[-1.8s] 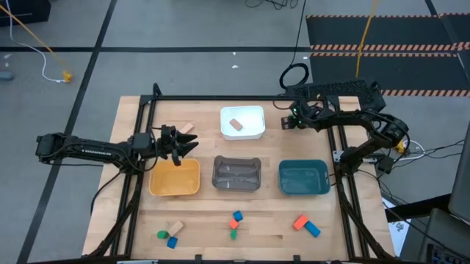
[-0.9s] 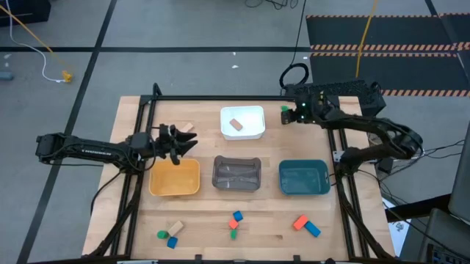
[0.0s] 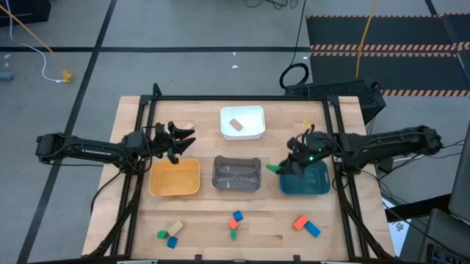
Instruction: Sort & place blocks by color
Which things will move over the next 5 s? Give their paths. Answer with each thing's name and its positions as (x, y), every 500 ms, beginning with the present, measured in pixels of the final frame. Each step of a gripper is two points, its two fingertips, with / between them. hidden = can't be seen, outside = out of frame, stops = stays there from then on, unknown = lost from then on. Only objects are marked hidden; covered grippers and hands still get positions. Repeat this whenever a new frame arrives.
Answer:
green rectangular block: (274, 169) (292, 188) (299, 186) stops
robot's left gripper: (195, 131)/(196, 138) (197, 135)/(198, 141) (197, 135)/(199, 141) (195, 128)/(199, 133) (191, 123)/(195, 131) (194, 127)/(196, 135) (189, 126)/(195, 130) (183, 139)/(191, 139) (188, 129)/(190, 137) (186, 132)/(185, 141) (189, 132)/(187, 140)
robot's right gripper: (276, 173)/(276, 170) (295, 191)/(297, 187) (300, 187)/(304, 183) (296, 188)/(300, 184) (281, 170)/(283, 166) (278, 157)/(280, 151) (279, 154)/(280, 147) (279, 153)/(280, 145) (279, 153)/(280, 145) (279, 153)/(280, 145) (279, 148)/(281, 140)

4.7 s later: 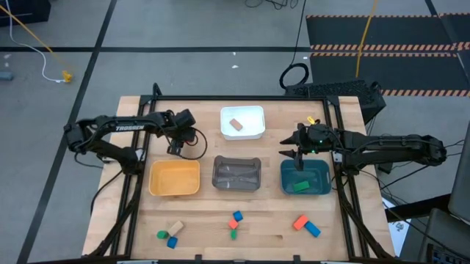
small red cylinder: hidden hidden (190, 138) (192, 137) (193, 137) (194, 136) (183, 142) (166, 152) (150, 161) stops
robot's left gripper: (187, 133)/(184, 141) (188, 134)/(187, 140) (188, 137)/(188, 137) (189, 139)/(189, 140) (191, 135)/(194, 141) (192, 134)/(195, 140) (194, 133)/(196, 139) (191, 137)/(193, 143) (193, 124)/(196, 129) (183, 125)/(187, 129) (186, 126)/(191, 130)

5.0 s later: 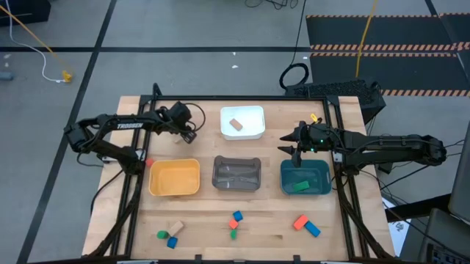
long plain wooden block: (181, 134) (181, 135) (181, 136) (179, 137) hidden (219, 107) (229, 113) (235, 115) (241, 116) (248, 117) (248, 117)
robot's left gripper: (186, 126)/(190, 130) (187, 127)/(192, 131) (184, 129)/(188, 134) (187, 131)/(189, 133) (201, 118)/(203, 119) (222, 104)/(223, 106) (234, 111)/(235, 114) (236, 113)/(238, 115) (235, 112)/(238, 117) (238, 111)/(239, 117) (243, 142)/(242, 149)
robot's right gripper: (278, 147)/(280, 139) (278, 147)/(280, 139) (278, 147)/(280, 139) (278, 147)/(280, 139) (278, 146)/(280, 138) (275, 136)/(278, 129) (282, 134)/(284, 128) (282, 135)/(283, 128) (281, 136)/(283, 129) (273, 141)/(275, 133) (273, 169)/(272, 162)

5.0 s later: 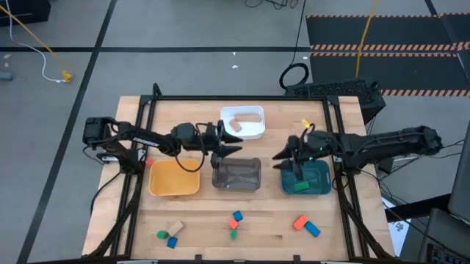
red arch block: (300, 222) (300, 222) (300, 222) (300, 222) (300, 222) (300, 222) (298, 220) (292, 216) (285, 212) (275, 195) (261, 166)
robot's left gripper: (243, 141)/(242, 148) (243, 154)/(241, 161) (242, 166)/(240, 173) (240, 177)/(237, 185) (241, 177)/(238, 185) (241, 176)/(239, 184) (241, 176)/(239, 184) (241, 176)/(239, 184) (241, 177)/(239, 184) (241, 177)/(239, 186) (242, 161)/(242, 175)
robot's right gripper: (273, 167)/(273, 160) (276, 196)/(275, 187) (292, 221)/(291, 213) (297, 225)/(295, 216) (306, 223)/(301, 214) (304, 225)/(298, 217) (300, 225)/(295, 217) (299, 222)/(296, 216) (299, 223)/(298, 221) (273, 198)/(273, 196) (258, 168)/(258, 166)

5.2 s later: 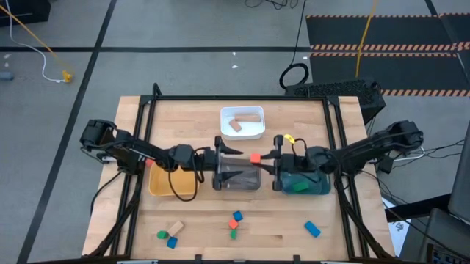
red arch block: (255, 158) (253, 144) (254, 142) (253, 141) (253, 144) (253, 147) (248, 153) (226, 157) (204, 161) (186, 164) (185, 169)
robot's left gripper: (243, 153)/(243, 171) (245, 146)/(246, 165) (246, 134)/(249, 152) (251, 138)/(253, 157) (252, 143)/(253, 152) (253, 149)/(253, 156) (252, 151)/(252, 159) (248, 153)/(248, 160) (213, 153)/(215, 158) (175, 169)/(179, 172) (170, 173)/(178, 178)
robot's right gripper: (252, 162)/(252, 159) (249, 148)/(249, 146) (249, 147)/(250, 144) (249, 147)/(249, 144) (248, 148)/(249, 146) (247, 151)/(248, 148) (248, 157)/(250, 146) (269, 155)/(270, 147) (269, 150)/(271, 143) (270, 135)/(273, 129) (270, 132)/(273, 126)

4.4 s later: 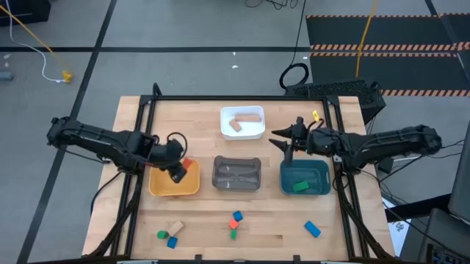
red arch block: (187, 164) (185, 168) (184, 173) (183, 177) stops
robot's left gripper: (180, 167)/(183, 170) (170, 173)/(176, 177) (177, 177)/(186, 182) (191, 200)/(195, 203) (191, 216)/(195, 218) (193, 229)/(195, 233) (188, 231)/(190, 236) (180, 222)/(182, 229) (179, 222)/(183, 229) (174, 219)/(184, 231) (173, 223)/(181, 232)

